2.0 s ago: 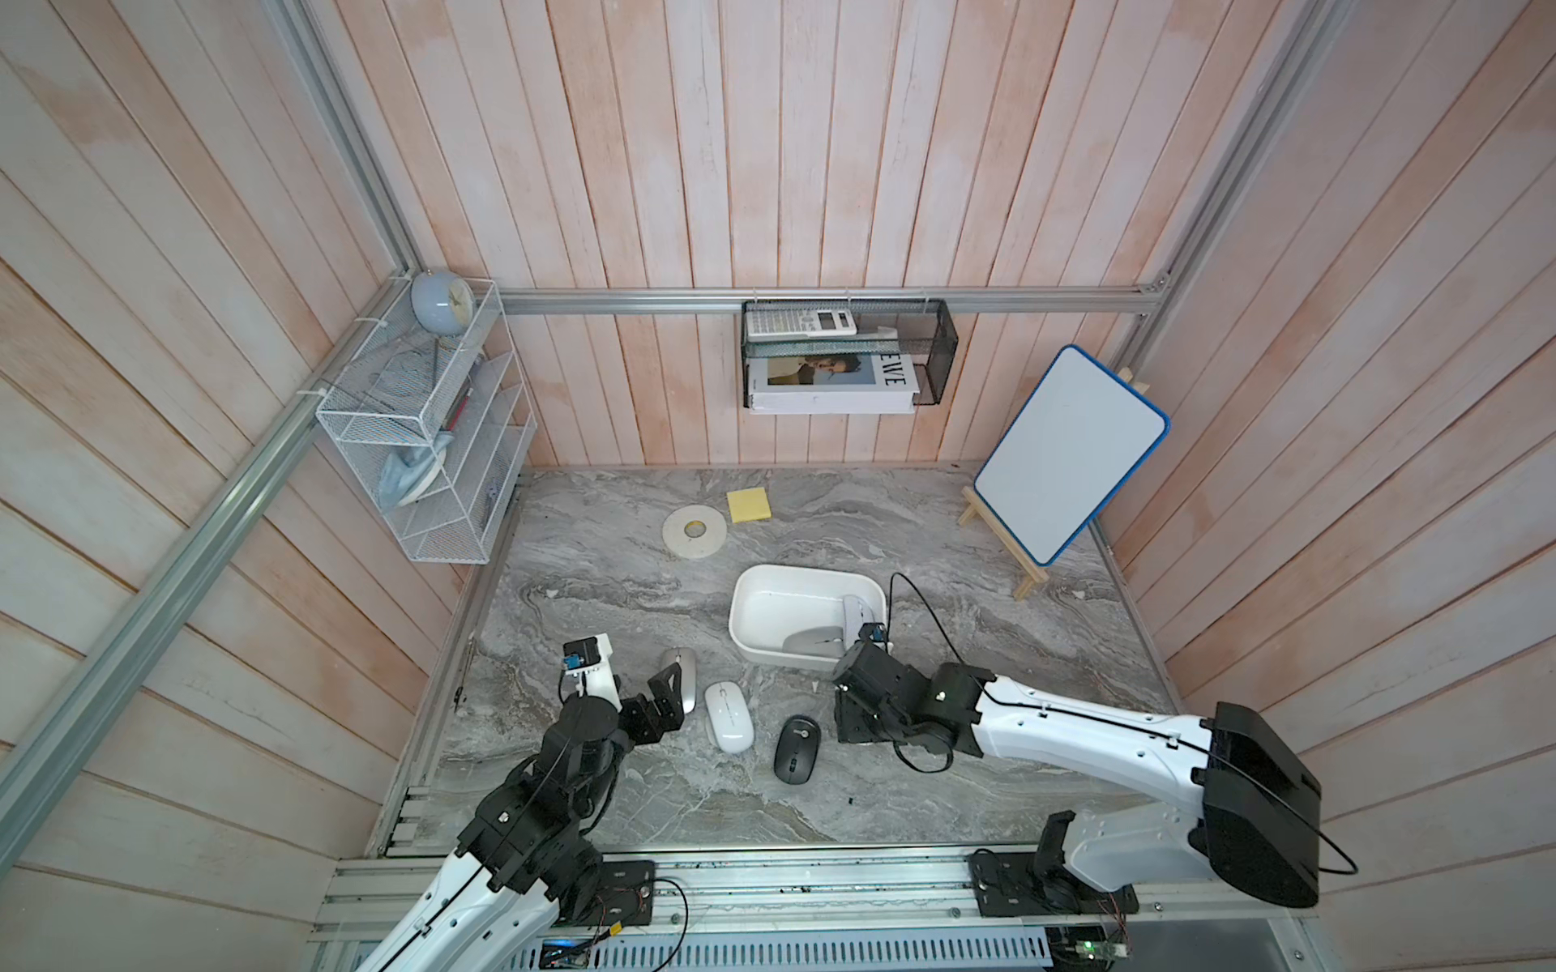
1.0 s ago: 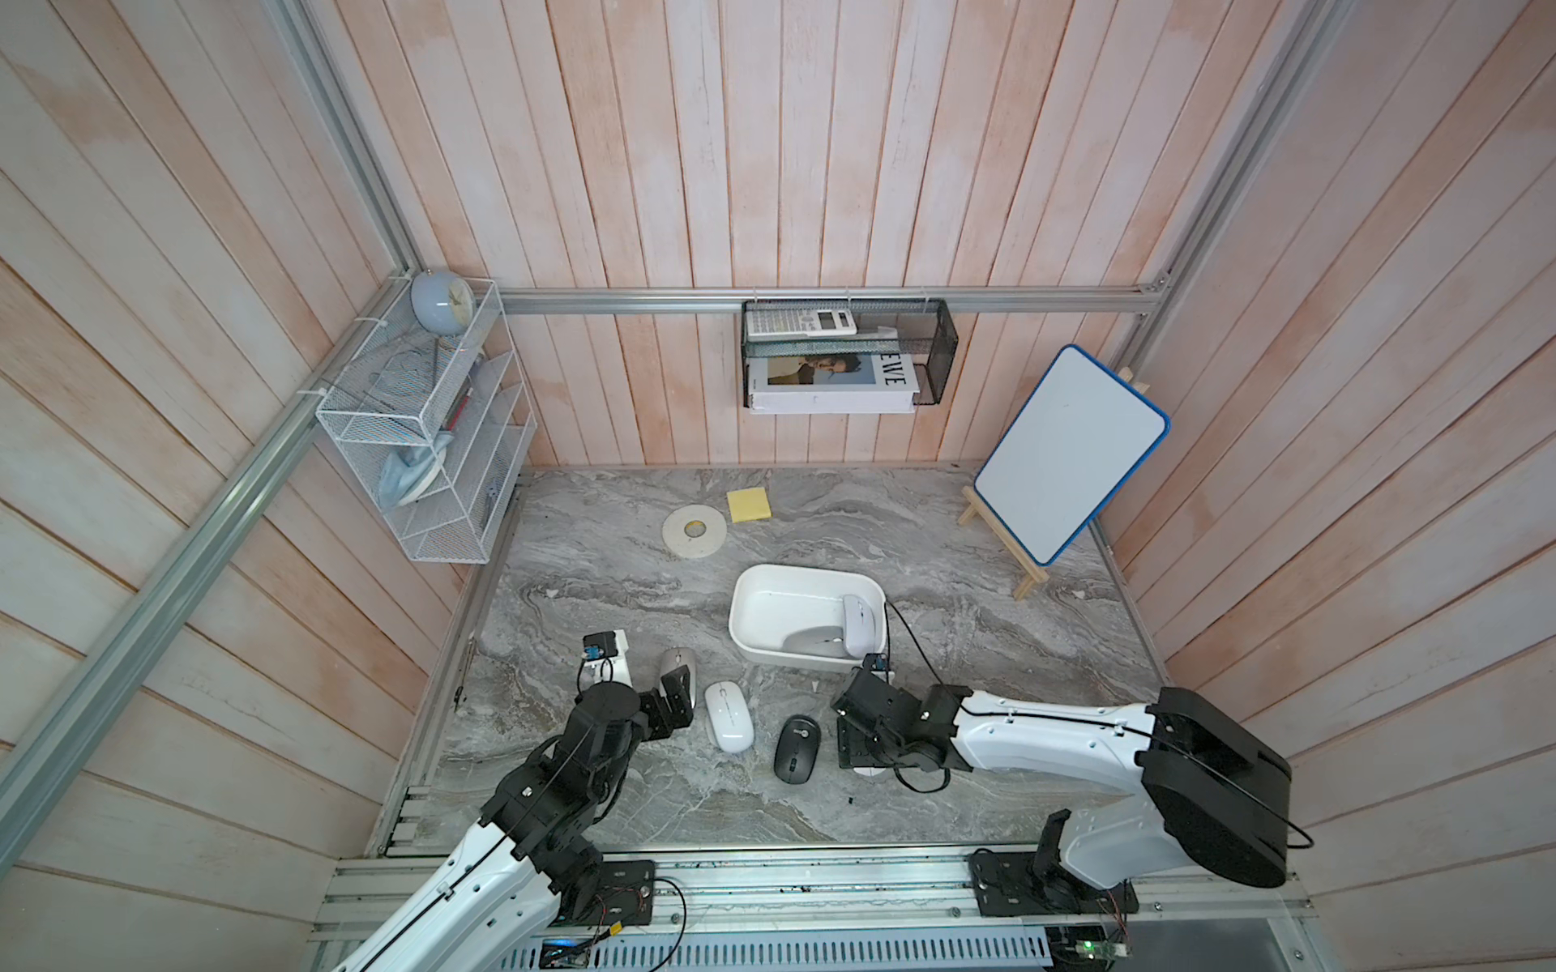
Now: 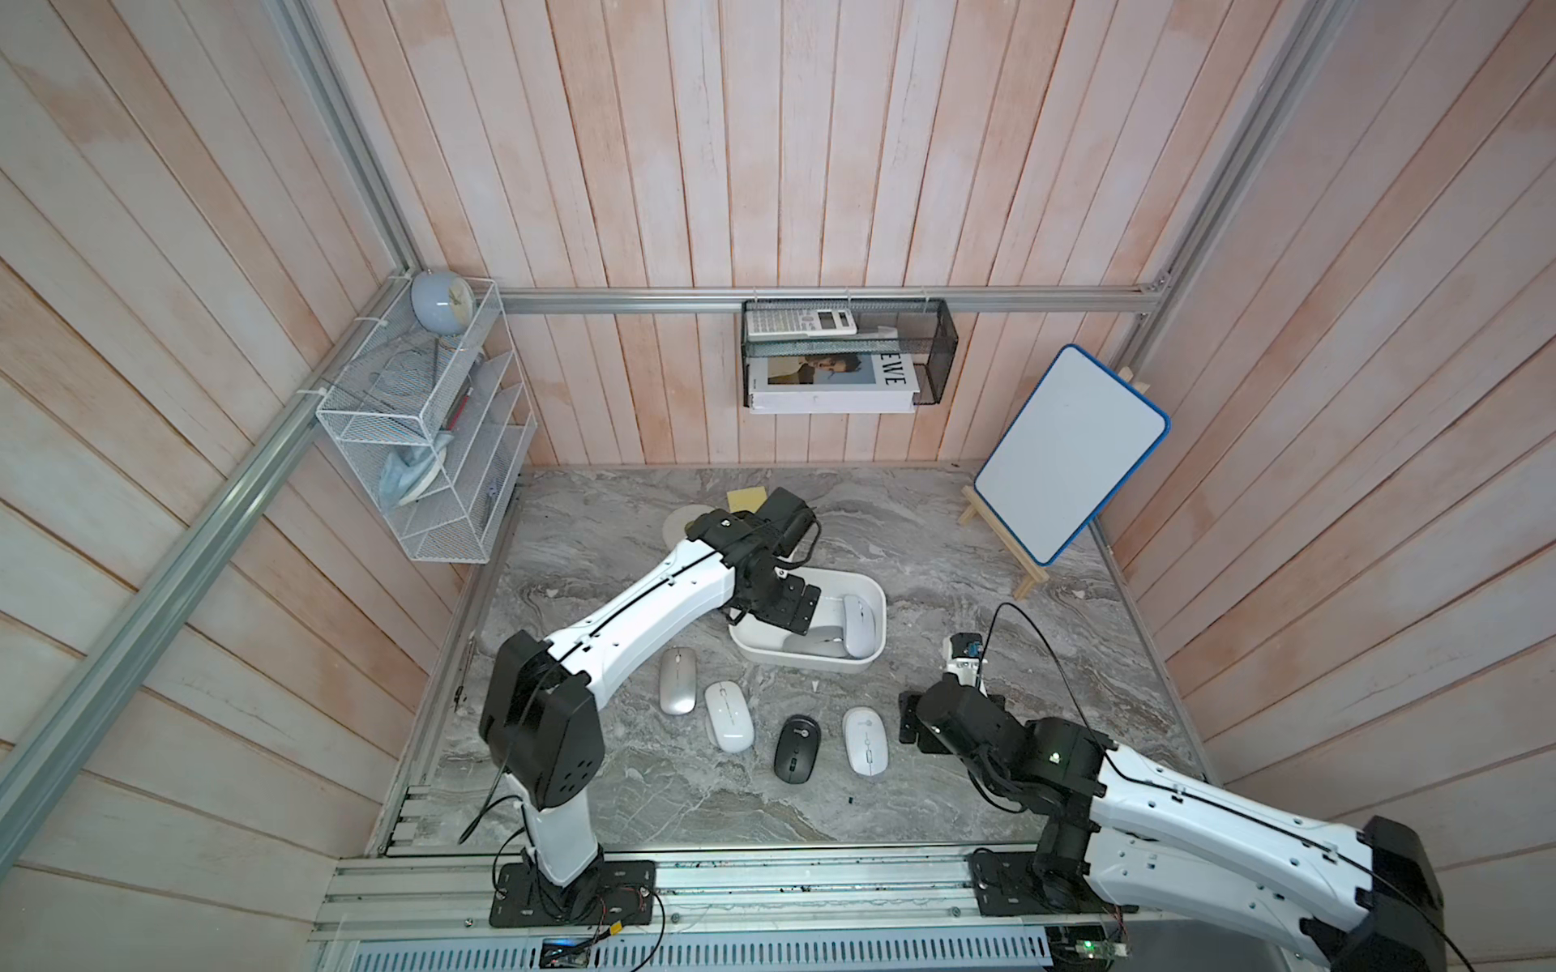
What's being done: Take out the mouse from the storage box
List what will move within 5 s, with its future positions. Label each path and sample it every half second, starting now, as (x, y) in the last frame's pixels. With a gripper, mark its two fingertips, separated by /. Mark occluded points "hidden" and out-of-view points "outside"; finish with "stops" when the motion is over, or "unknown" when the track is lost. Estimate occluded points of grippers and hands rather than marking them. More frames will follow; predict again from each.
robot's left gripper: (743, 601)/(803, 621) (764, 615)/(812, 646) (768, 623)/(811, 654) (759, 602)/(799, 625) (784, 594)/(825, 616) (827, 619)/(865, 631) (844, 623)/(869, 626) (855, 617)/(870, 617) (844, 613)/(859, 613) (836, 597)/(851, 596) (843, 615)/(856, 613)

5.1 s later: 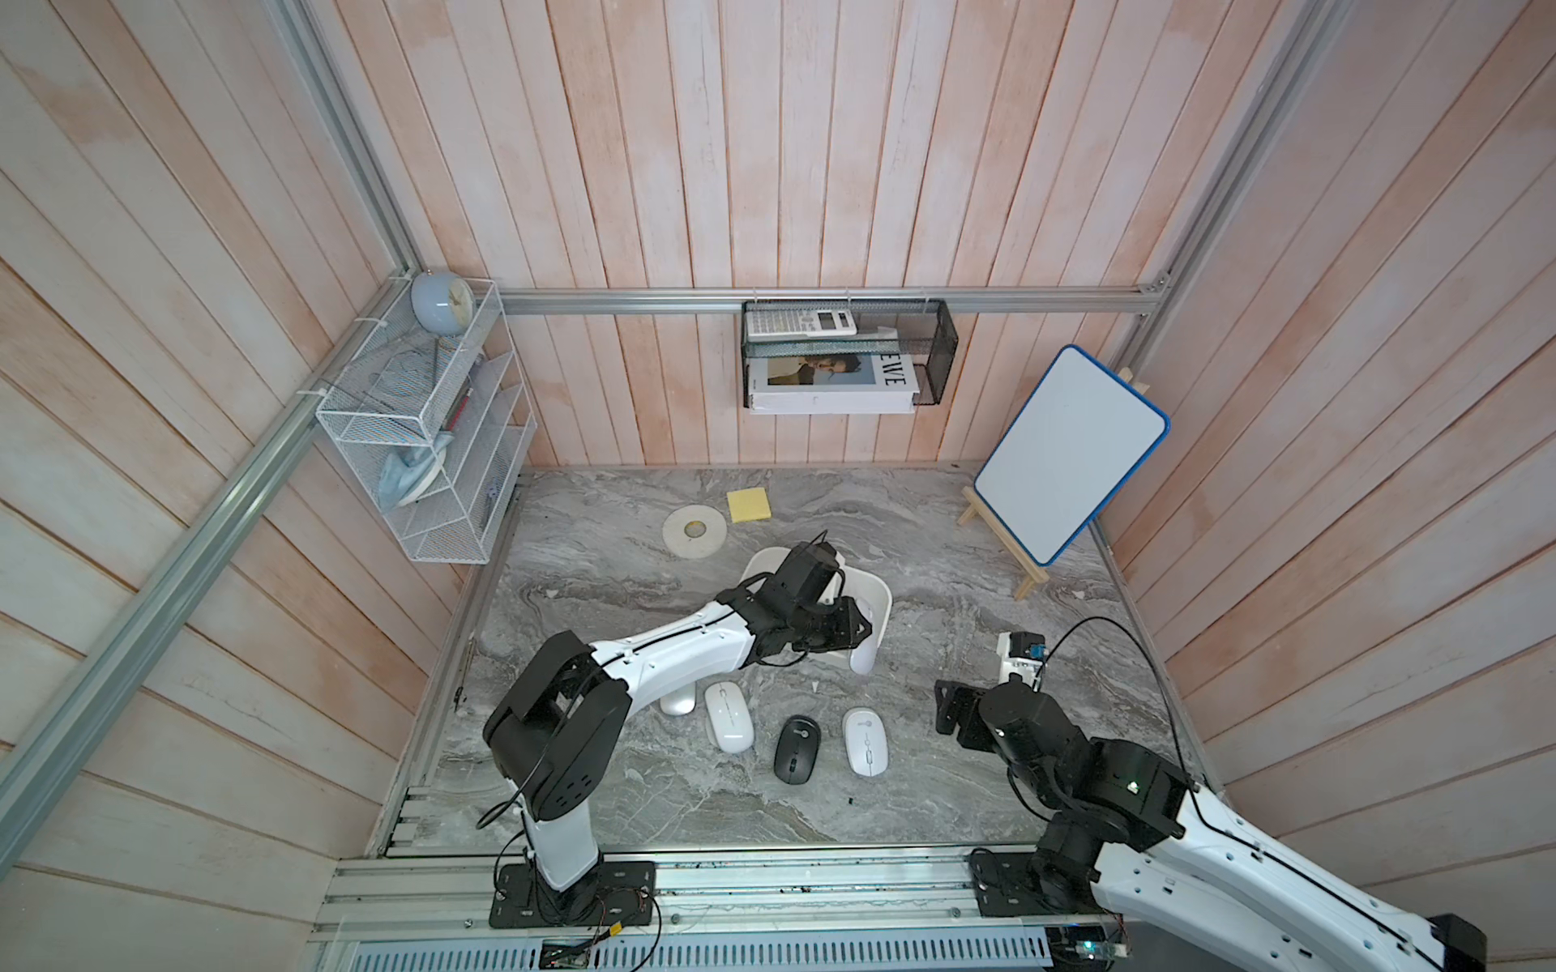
pale lavender computer mouse: (863, 639) (921, 680) (938, 700) (926, 702) stops
silver computer mouse: hidden hidden hidden hidden hidden (806, 629) (805, 625) (814, 610) (814, 601) stops
white storage box: (812, 607) (812, 607) (812, 607) (812, 607) (812, 607) (812, 607) (817, 604) (832, 593) (834, 583) stops
robot's left gripper: (856, 632)/(870, 630) (916, 676)/(930, 675) (935, 692)/(950, 693) (909, 690)/(942, 692) (897, 655)/(946, 662) (744, 632)/(788, 616) (739, 616)/(768, 601) (765, 577)/(792, 566) (775, 580)/(795, 574) stops
robot's right gripper: (938, 684)/(998, 695) (979, 677)/(1043, 693) (993, 681)/(1055, 698) (991, 683)/(1054, 700) (987, 682)/(1053, 699) (945, 662)/(1009, 676) (856, 627)/(913, 629) (823, 659)/(877, 653) (830, 642)/(884, 644) (834, 614)/(890, 611) (836, 618)/(890, 610)

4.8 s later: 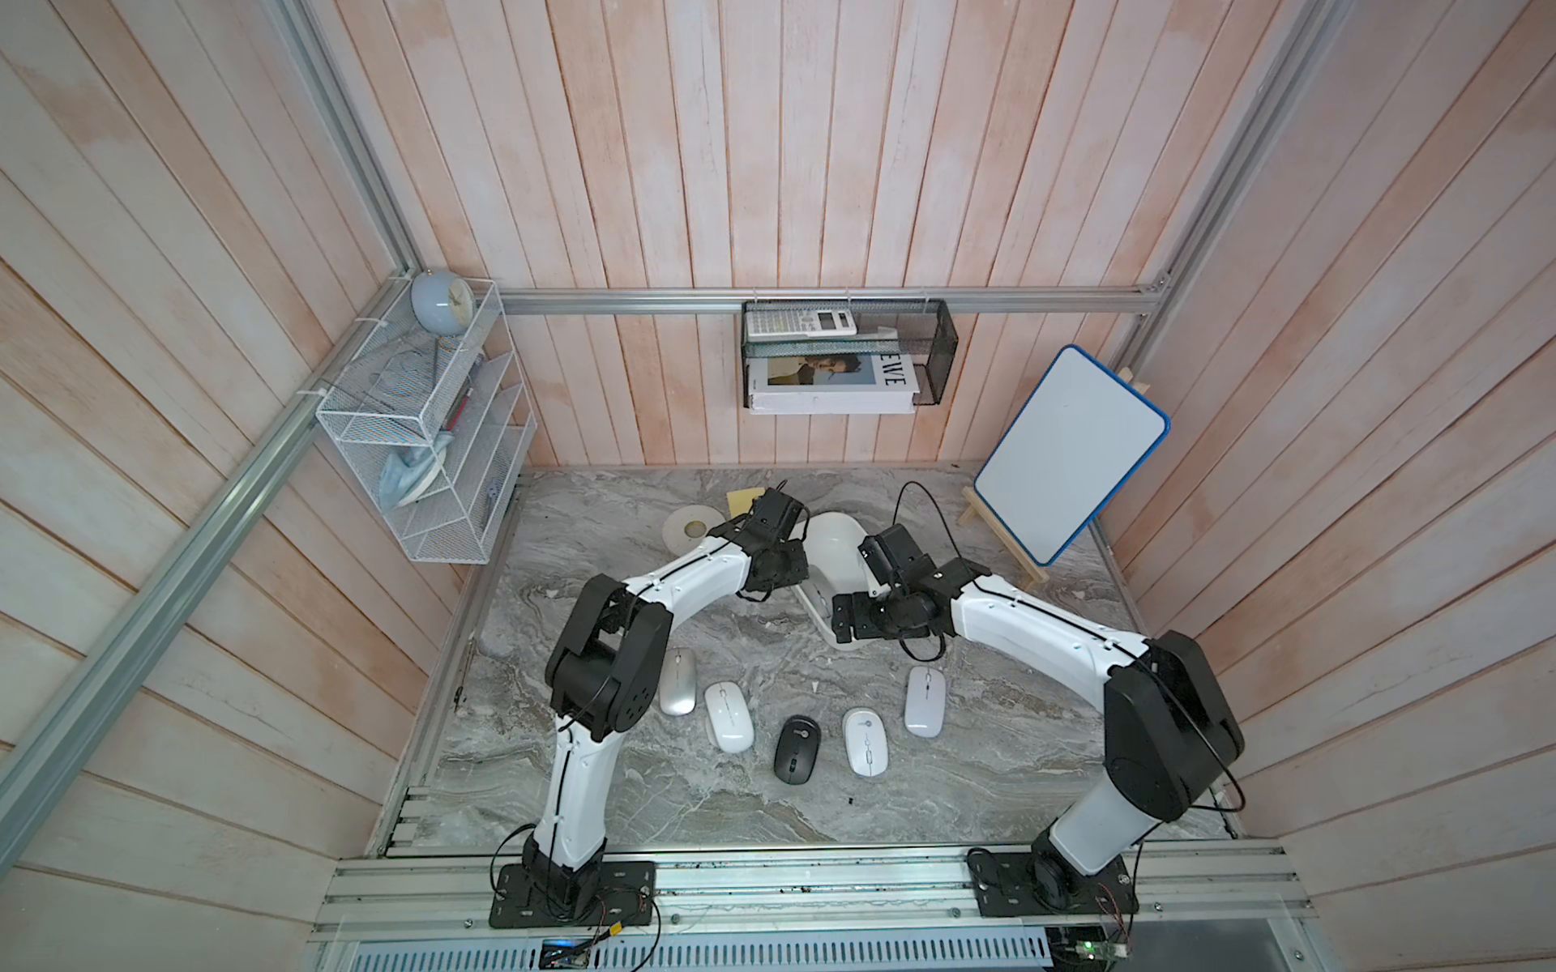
silver computer mouse: (819, 600) (823, 598) hidden hidden (829, 581) (832, 579) (838, 573) (856, 566) hidden (958, 634) (954, 628)
robot's left gripper: (784, 573)/(796, 570) (781, 579)/(794, 576) (784, 579)/(796, 577) (788, 579)/(801, 576) (788, 579)/(801, 576) (788, 579)/(800, 577) (782, 583)/(802, 578) (760, 584)/(799, 574) (716, 605)/(763, 594) (674, 625)/(725, 609) (657, 630)/(712, 614)
robot's right gripper: (832, 626)/(887, 623) (808, 603)/(859, 592) (808, 614)/(856, 603) (817, 603)/(863, 595) (804, 596)/(847, 581) (816, 588)/(844, 579) (823, 594)/(853, 587) (844, 581)/(877, 576) (915, 598)/(952, 600) (944, 635)/(981, 641) (936, 624)/(971, 630)

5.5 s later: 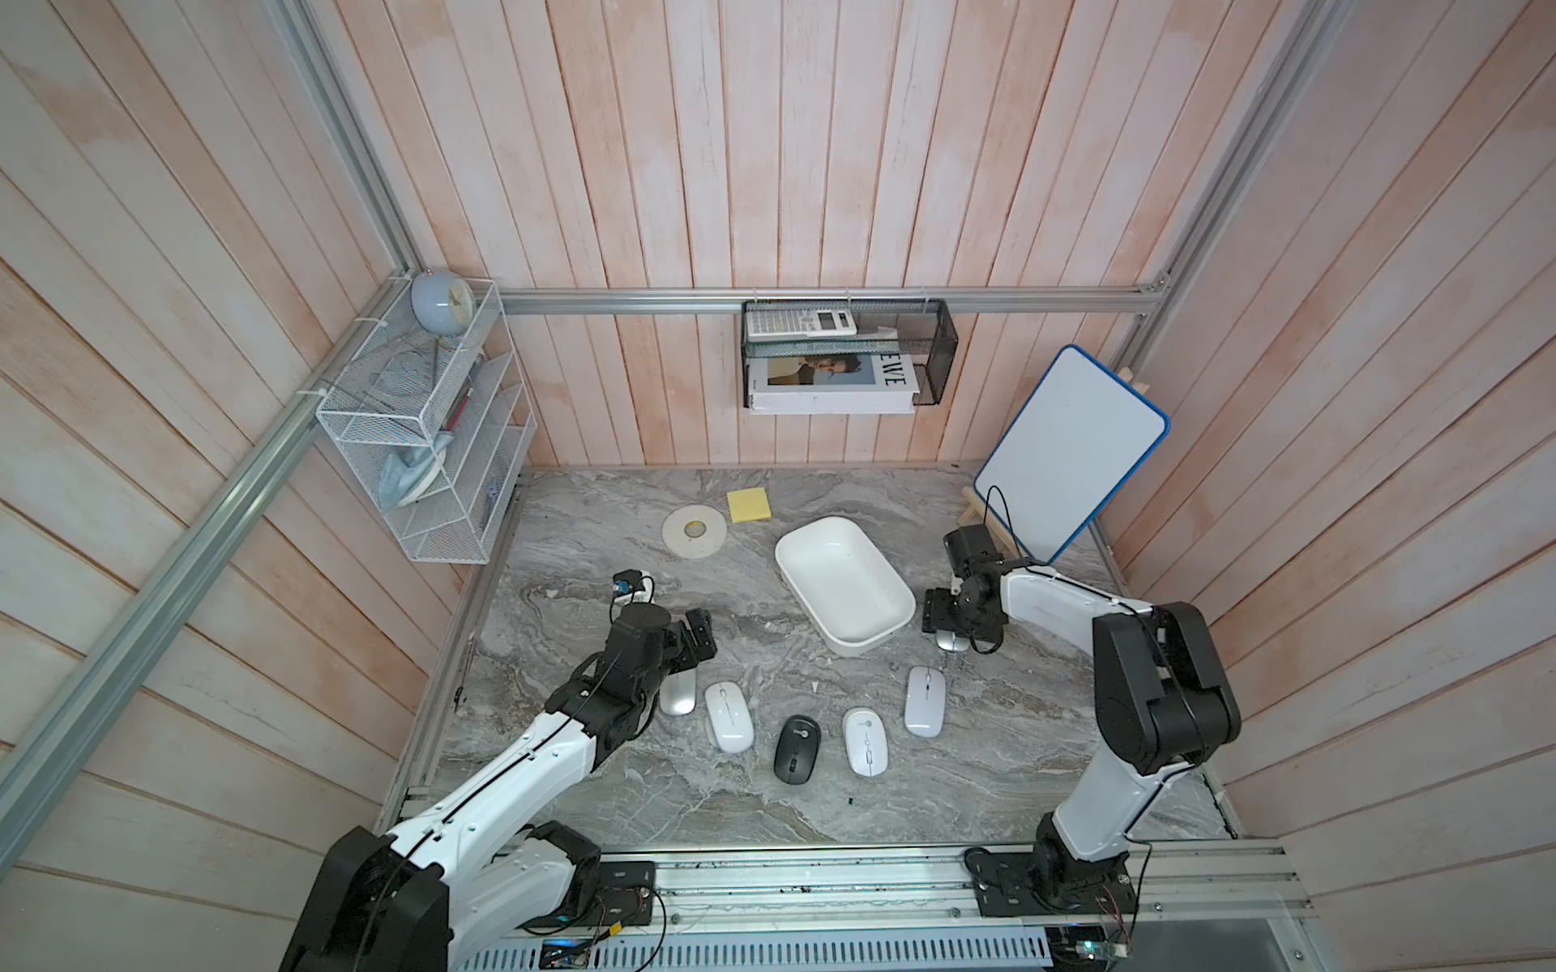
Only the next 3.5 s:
robot's left gripper: (652, 632)/(707, 615) (630, 621)/(687, 601) (616, 637)/(669, 612) (562, 614)/(624, 584) (532, 625)/(592, 599) (537, 606)/(595, 585) (538, 606)/(597, 585) unknown
robot's right gripper: (928, 624)/(972, 630) (935, 605)/(983, 613) (956, 613)/(1009, 624) (969, 591)/(1032, 601) (979, 606)/(1045, 612) (971, 612)/(1034, 613) (979, 597)/(1039, 601) unknown

